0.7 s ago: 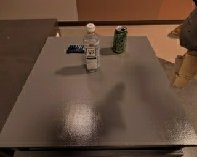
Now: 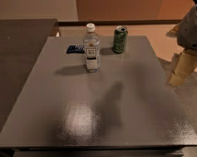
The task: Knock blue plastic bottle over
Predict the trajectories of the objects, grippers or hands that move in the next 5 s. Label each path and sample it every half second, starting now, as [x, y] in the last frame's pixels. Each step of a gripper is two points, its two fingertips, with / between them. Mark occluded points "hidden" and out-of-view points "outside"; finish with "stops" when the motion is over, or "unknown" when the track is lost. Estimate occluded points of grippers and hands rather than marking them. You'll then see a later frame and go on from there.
clear plastic bottle with white cap: [92, 50] [92, 50] [92, 50] [92, 50] [92, 50] [92, 50] [92, 50] [92, 50] [94, 47] [99, 45] [106, 48]
robot gripper with tan fingers: [170, 87]/[167, 35] [148, 77]/[150, 37] [127, 68]/[132, 39] [108, 59]/[116, 40] [100, 57]/[108, 37] [93, 59]/[99, 35] [89, 59]/[95, 35] [88, 55]/[92, 38] [91, 50]/[94, 39] [96, 49]/[97, 37] [103, 54]/[103, 41]

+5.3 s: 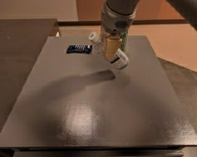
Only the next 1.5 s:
clear plastic bottle with white cap: [110, 52] [108, 56] [105, 60] [102, 63]
robot gripper with tan fingers: [108, 59]/[106, 44] [107, 65]/[105, 50] [105, 69]/[103, 55] [102, 73]/[100, 58]

